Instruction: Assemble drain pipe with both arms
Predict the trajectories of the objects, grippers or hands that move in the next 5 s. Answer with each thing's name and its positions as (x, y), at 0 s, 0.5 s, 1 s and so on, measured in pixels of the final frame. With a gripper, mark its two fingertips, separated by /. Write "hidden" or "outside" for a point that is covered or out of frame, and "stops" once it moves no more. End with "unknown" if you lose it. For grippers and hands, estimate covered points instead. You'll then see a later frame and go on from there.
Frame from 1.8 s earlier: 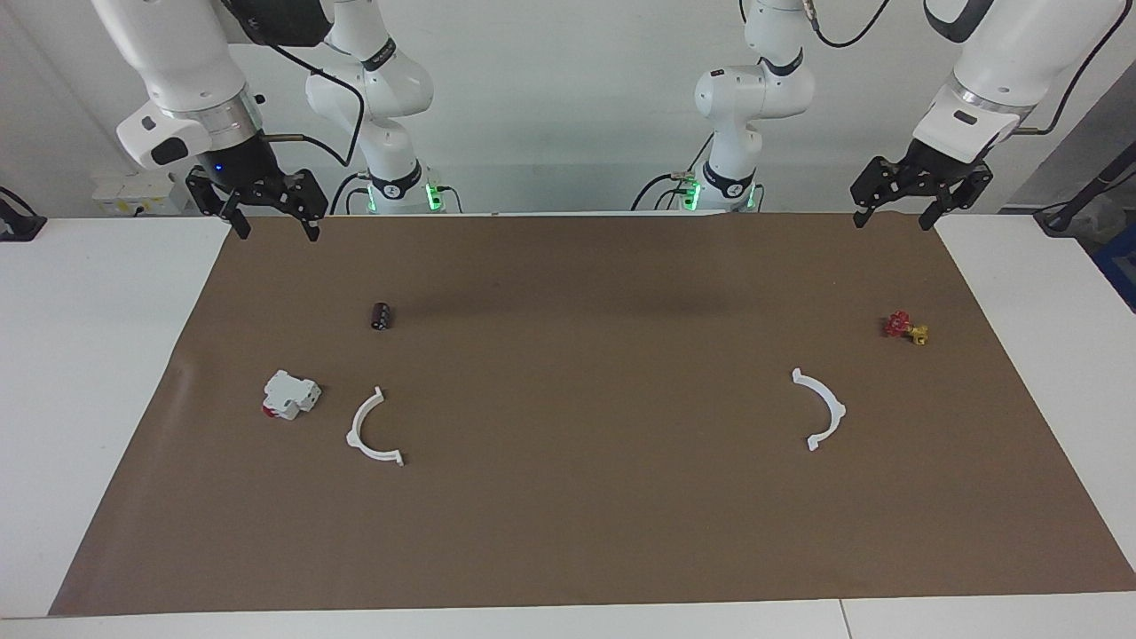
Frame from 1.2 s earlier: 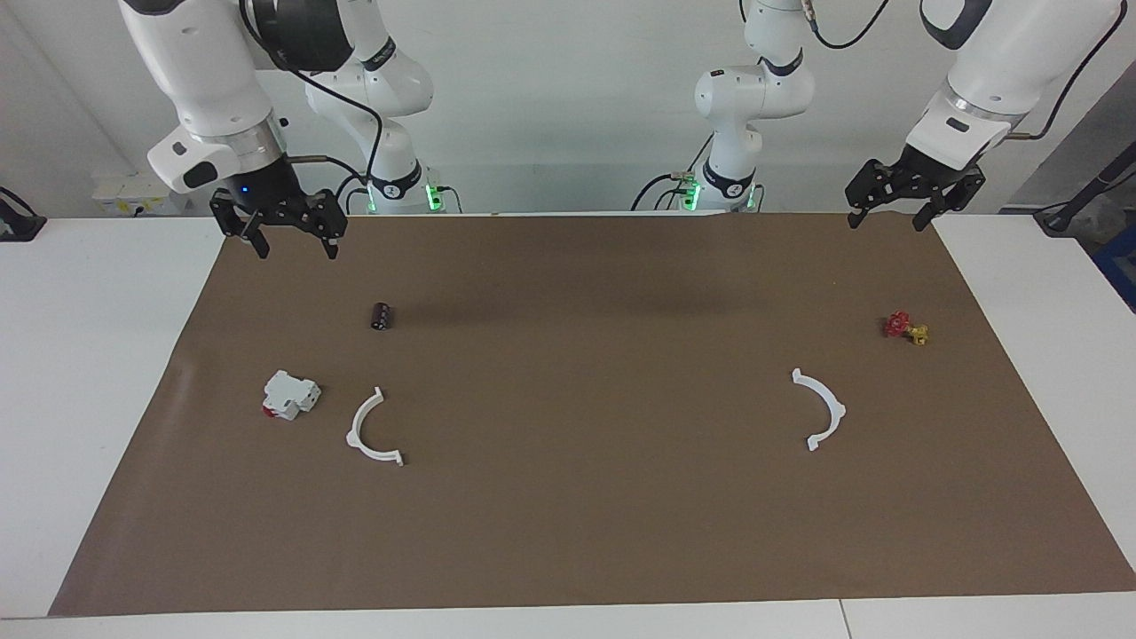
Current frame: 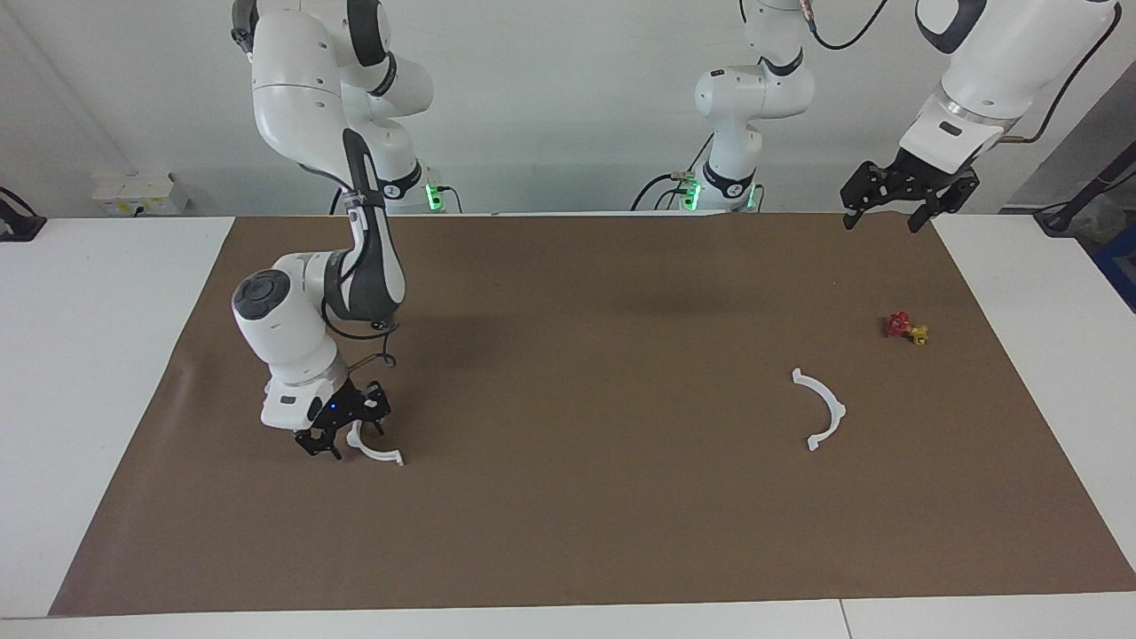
white half-ring pipe clamp: (371, 428) (371, 429) (403, 419) (496, 390) (576, 367) stops
white half-ring pipe clamp: (822, 406) (822, 406) (822, 406) (822, 406) (822, 406) (822, 406) (822, 406) (822, 406) (817, 409) (786, 406) (710, 393)
robot's left gripper: (852, 224)/(912, 226) (856, 227)/(917, 229) (863, 249)/(924, 250) (849, 337)/(904, 337) (850, 381)/(894, 378) (835, 404)/(873, 401) (833, 411)/(869, 408) (833, 412)/(867, 409) (842, 413)/(852, 412) (806, 409)/(817, 409) (721, 397)/(731, 396)
robot's right gripper: (337, 455)/(379, 432) (352, 453)/(363, 447) (369, 441)/(379, 436) (481, 403)/(492, 400) (557, 376)/(567, 373) (561, 386)/(571, 384) (563, 387)/(572, 384) (555, 388)/(585, 380) (503, 361)/(558, 355) (329, 313)/(390, 321) (247, 252)/(309, 261)

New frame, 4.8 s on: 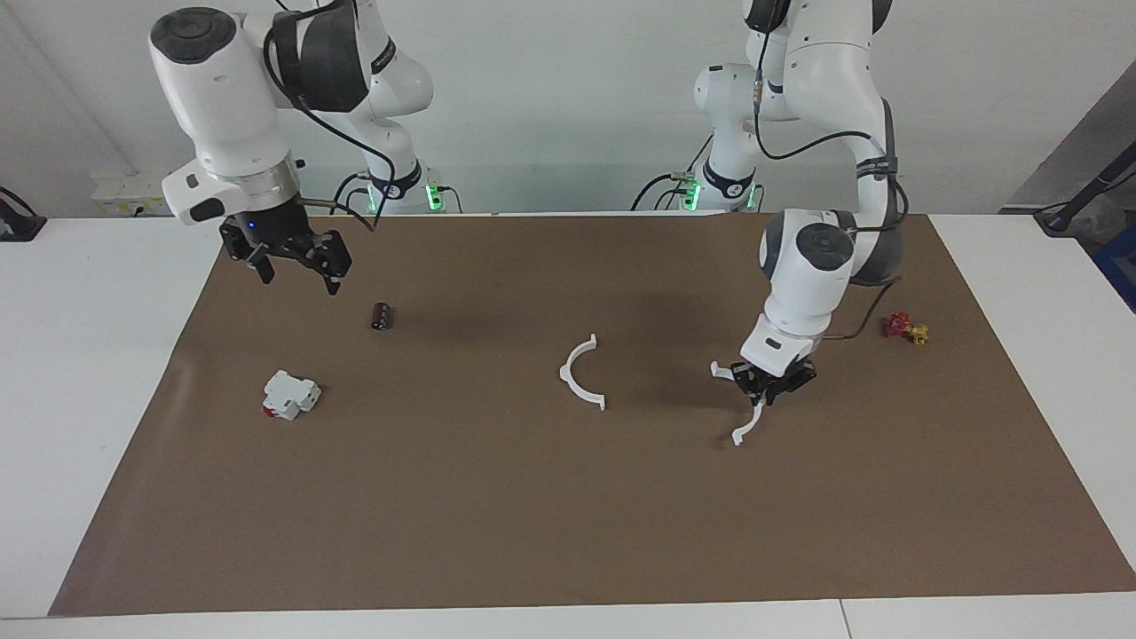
white half-ring pipe clamp: (742, 399) (670, 385) (638, 374) (622, 373) stops
robot's left gripper: (757, 402)/(767, 402) (679, 385)/(689, 384) (650, 375)/(661, 374) (634, 374)/(644, 374) (628, 372)/(638, 372) (628, 372)/(638, 372) (615, 370)/(651, 371) (653, 350)/(705, 348) (716, 327)/(770, 328) (768, 303)/(823, 304) (815, 272)/(873, 274)
robot's right gripper: (271, 279)/(332, 289) (244, 224)/(309, 231) stops

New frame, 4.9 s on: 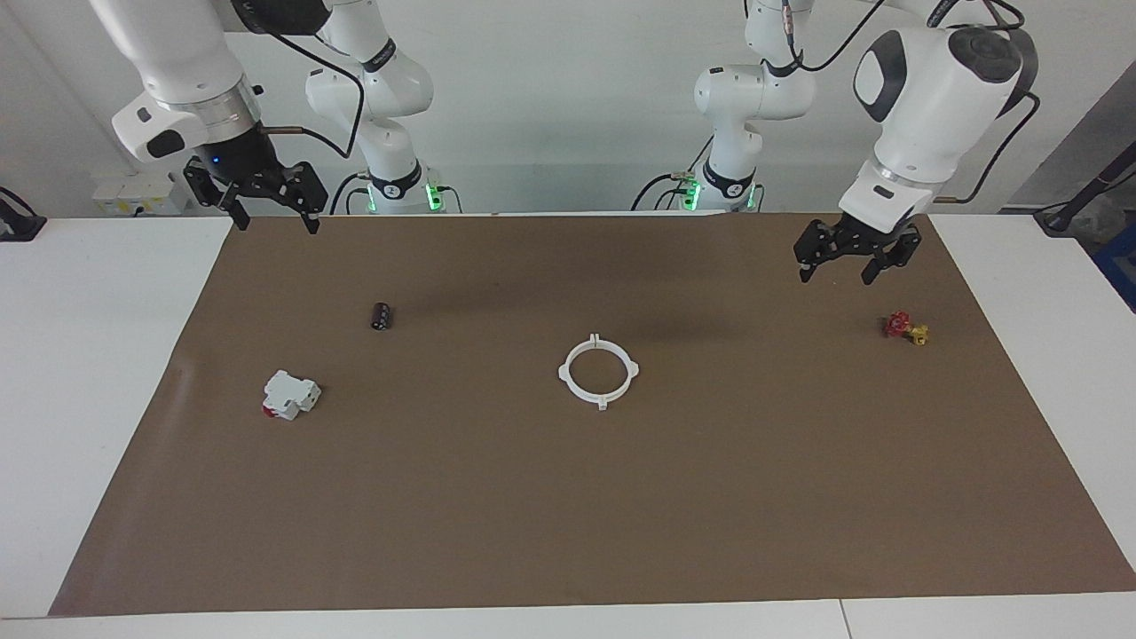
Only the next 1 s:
robot's left gripper: (808, 277)/(865, 279) (854, 231)/(916, 234) (858, 224)/(921, 227)

